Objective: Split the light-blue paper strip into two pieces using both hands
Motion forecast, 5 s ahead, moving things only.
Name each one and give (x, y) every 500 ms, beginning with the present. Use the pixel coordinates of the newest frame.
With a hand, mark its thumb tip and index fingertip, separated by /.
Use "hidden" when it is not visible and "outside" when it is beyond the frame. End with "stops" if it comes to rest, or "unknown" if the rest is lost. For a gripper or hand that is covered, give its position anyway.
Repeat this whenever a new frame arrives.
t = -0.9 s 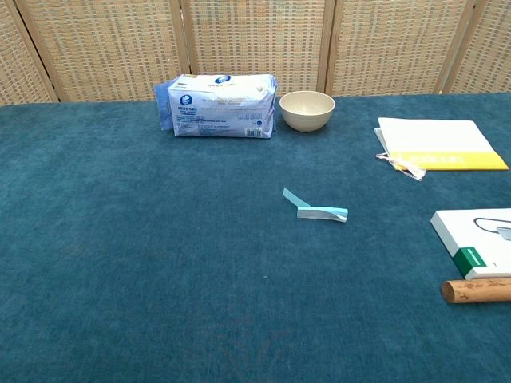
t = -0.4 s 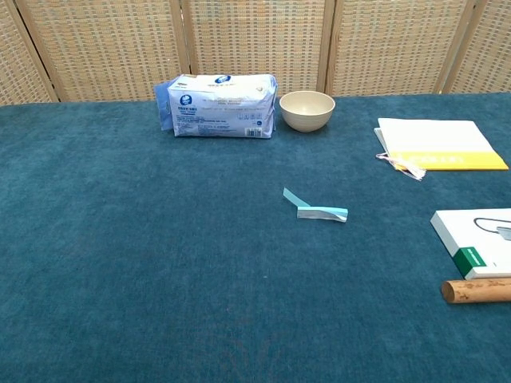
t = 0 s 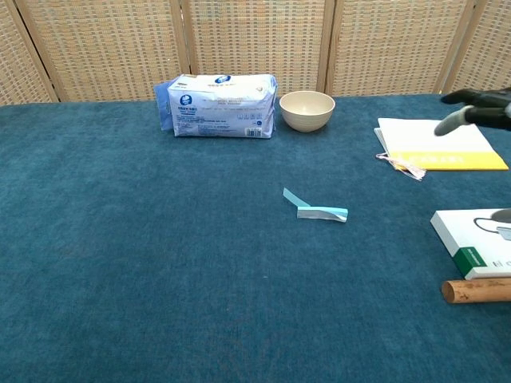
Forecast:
long light-blue paper strip: (322, 213) (322, 213) (322, 213) (322, 213) (321, 211) (311, 195) (277, 154) (240, 147) (234, 142) (238, 140) (241, 138)
short light-blue paper piece: (296, 199) (296, 199) (296, 199) (296, 199) (293, 202) (281, 188) (242, 147) (206, 138) (203, 131) (207, 129) (211, 127)
left robot hand: outside outside outside outside outside outside outside (168, 127)/(193, 72) (187, 131)/(196, 99) (199, 133)/(200, 114) (204, 128)/(199, 119)
right robot hand: (492, 216)/(436, 132) (356, 217)/(334, 180) (323, 218)/(313, 195) (329, 217)/(322, 202) (331, 213)/(327, 203) (321, 195)/(319, 188) (288, 153)/(285, 145) (252, 146)/(250, 138) (248, 141)/(246, 133) (252, 138)/(251, 130) (255, 136)/(254, 128)

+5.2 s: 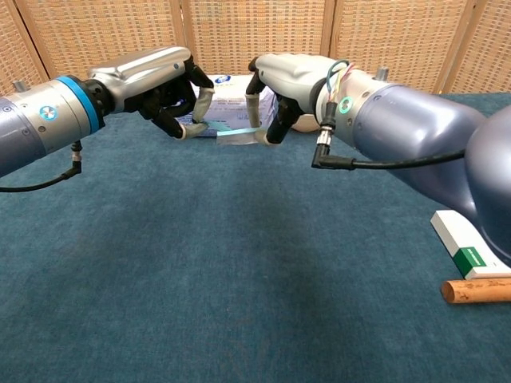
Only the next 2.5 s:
long light-blue paper strip: (241, 136) (261, 135) (288, 150) (301, 193) (305, 222) (305, 222)
short light-blue paper piece: (213, 126) (182, 109) (133, 114) (137, 152) stops
left robot hand: (206, 125)/(197, 120) (175, 116)/(157, 117) (105, 108)/(96, 93) (48, 101)/(72, 38) (27, 107)/(54, 38) outside
right robot hand: (255, 135)/(255, 127) (275, 134)/(272, 126) (299, 149)/(297, 142) (312, 192)/(305, 175) (319, 223)/(291, 158) (363, 167)/(327, 84)

